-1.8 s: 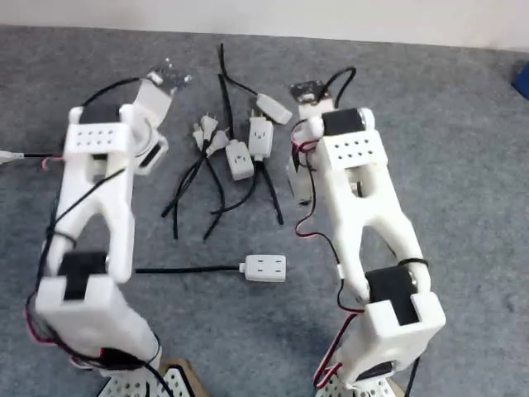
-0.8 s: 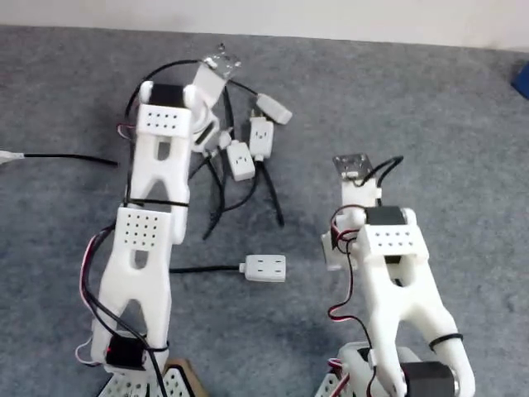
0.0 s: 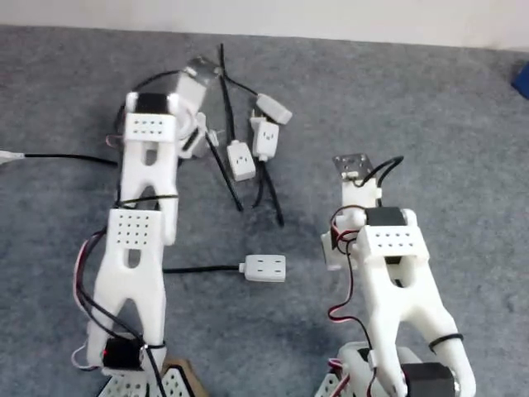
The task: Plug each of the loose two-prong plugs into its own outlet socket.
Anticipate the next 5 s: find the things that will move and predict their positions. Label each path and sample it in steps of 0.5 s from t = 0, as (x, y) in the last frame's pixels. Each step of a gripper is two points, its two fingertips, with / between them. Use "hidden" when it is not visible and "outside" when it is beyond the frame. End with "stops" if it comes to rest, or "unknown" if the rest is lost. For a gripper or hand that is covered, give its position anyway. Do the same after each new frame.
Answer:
white two-prong plug with black cord: (180, 154) (177, 150) (190, 130) hidden (179, 134) (193, 140) (210, 145) (222, 148) (235, 150) hidden hidden
white two-prong plug with black cord: (218, 159) (220, 158) (241, 149) (255, 151) (167, 126) stops
white two-prong plug with black cord: hidden hidden (184, 138) hidden (158, 151) (178, 150) stops
left gripper: (193, 154)/(182, 146) (197, 152)/(187, 144) (217, 133)/(207, 125) (205, 135)/(195, 127) (185, 139)/(176, 129) (209, 147)/(201, 136) (215, 151)/(207, 141) (213, 152)/(206, 142) (211, 153)/(205, 143) (237, 162)/(232, 152) (283, 177)/(279, 166)
right gripper: (335, 248)/(354, 243) (335, 248)/(354, 243) (366, 251)/(385, 252) (393, 258)/(411, 262) (384, 258)/(403, 262) (390, 261)/(409, 265) (391, 262)/(410, 265) (390, 260)/(409, 264) (388, 259)/(407, 263) (391, 260)/(410, 264) (399, 262)/(418, 268)

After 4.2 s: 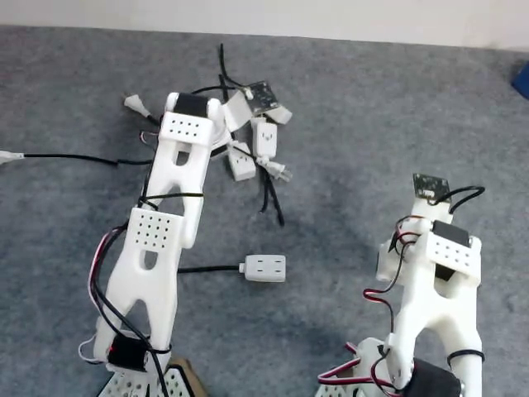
white two-prong plug with black cord: (240, 151) hidden hidden (350, 246) stops
left gripper: (210, 153)/(204, 143) (256, 168)/(251, 158) (302, 183)/(298, 172) (331, 213)/(322, 192) (281, 212)/(269, 194) (197, 205)/(174, 198) (187, 209)/(168, 204) stops
right gripper: (387, 259)/(406, 262) (394, 261)/(413, 266) (402, 263)/(420, 269) (407, 265)/(425, 271) (387, 266)/(406, 269) (332, 250)/(352, 245) (315, 239)/(337, 231) (322, 230)/(346, 224) (330, 221)/(355, 217) (334, 223)/(359, 219) (338, 220)/(362, 217)

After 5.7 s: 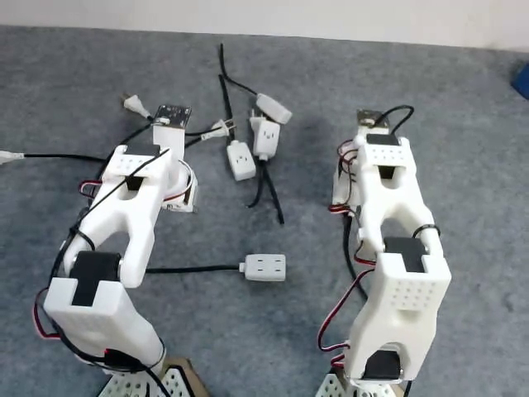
white two-prong plug with black cord: (350, 242) (345, 240) (337, 239) (324, 242) hidden hidden hidden (283, 219) hidden hidden hidden
left gripper: (184, 209)/(165, 205) (184, 210)/(165, 205) (184, 211)/(165, 206) (183, 203)/(163, 198) (179, 172)/(151, 160) (184, 140)/(144, 124) (196, 156)/(143, 146) (206, 187)/(146, 178) (212, 206)/(154, 198) (213, 211)/(158, 203) (217, 216)/(161, 207)
right gripper: (344, 215)/(366, 213) (334, 212)/(350, 209) (327, 214)/(339, 212) (298, 231)/(310, 226) (263, 245)/(273, 238) (265, 233)/(274, 226) (259, 219)/(268, 211) (245, 215)/(254, 208) (228, 230)/(236, 222) stops

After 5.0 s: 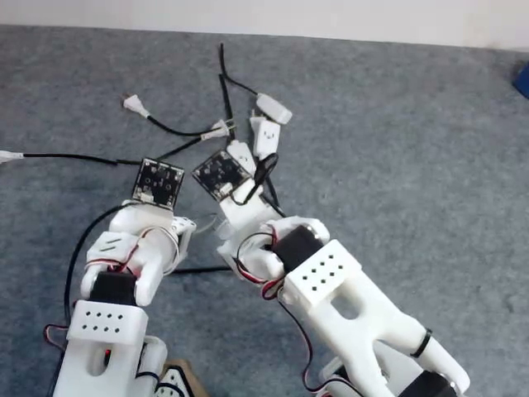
white two-prong plug with black cord: hidden (273, 235) (275, 236) (279, 238) (281, 239) hidden hidden hidden (279, 241) (281, 241) (283, 239)
left gripper: (217, 216)/(161, 207) (224, 219)/(168, 210) (222, 217)/(165, 208) (214, 211)/(156, 204) (205, 207)/(146, 201) (194, 208)/(135, 202) (193, 210)/(134, 203) (195, 211)/(136, 203) (195, 211)/(136, 203) (205, 213)/(147, 203) (218, 215)/(160, 203)
right gripper: (230, 233)/(238, 225) (235, 230)/(243, 220) (254, 233)/(265, 220) (279, 237)/(294, 222) (283, 244)/(298, 224) (257, 254)/(263, 225) (253, 253)/(257, 227) (255, 250)/(259, 229) (255, 245)/(259, 231) (256, 238)/(260, 226) (256, 230)/(262, 219)

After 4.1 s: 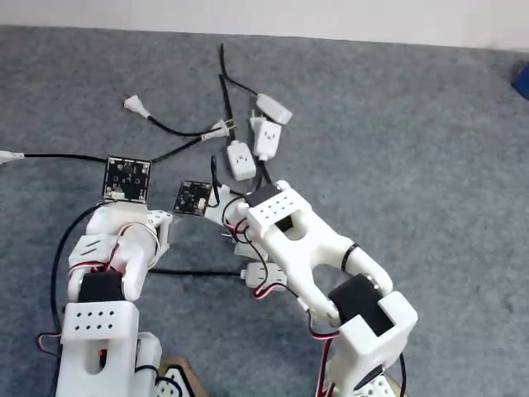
white two-prong plug with black cord: (279, 241) (281, 240) (284, 239) (285, 243) (284, 263) (289, 270) (290, 263) (291, 249) hidden hidden hidden
left gripper: (195, 211)/(136, 203) (208, 213)/(149, 203) (220, 215)/(162, 203) (231, 215)/(172, 201) (231, 206)/(169, 192) (232, 211)/(171, 198) (231, 228)/(180, 215) (226, 243)/(188, 231) (214, 236)/(172, 226) (201, 224)/(148, 216) (188, 211)/(125, 206)
right gripper: (255, 244)/(259, 232) (256, 236)/(261, 224) (257, 228)/(263, 217) (256, 225)/(263, 215) (250, 237)/(258, 228) (249, 238)/(256, 229) (251, 230)/(258, 221) (254, 218)/(262, 209) (254, 226)/(262, 217) (253, 240)/(260, 231) (252, 254)/(258, 245)

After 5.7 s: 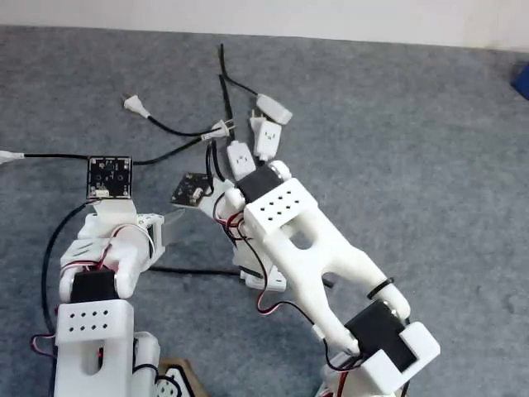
left gripper: (185, 208)/(121, 203) (185, 208)/(121, 203) (185, 208)/(121, 203) (185, 208)/(121, 203) (185, 208)/(121, 203) (185, 208)/(121, 203) (185, 208)/(121, 203) (185, 208)/(121, 203) (185, 208)/(121, 203) (185, 208)/(121, 203) (190, 222)/(150, 211)
right gripper: (253, 265)/(259, 256) (254, 264)/(259, 254) (257, 258)/(262, 248) (259, 267)/(264, 257) (256, 264)/(262, 254) (255, 264)/(261, 254) (251, 266)/(256, 257) (246, 270)/(252, 260) (248, 274)/(254, 264) (251, 276)/(258, 266) (257, 250)/(264, 241)

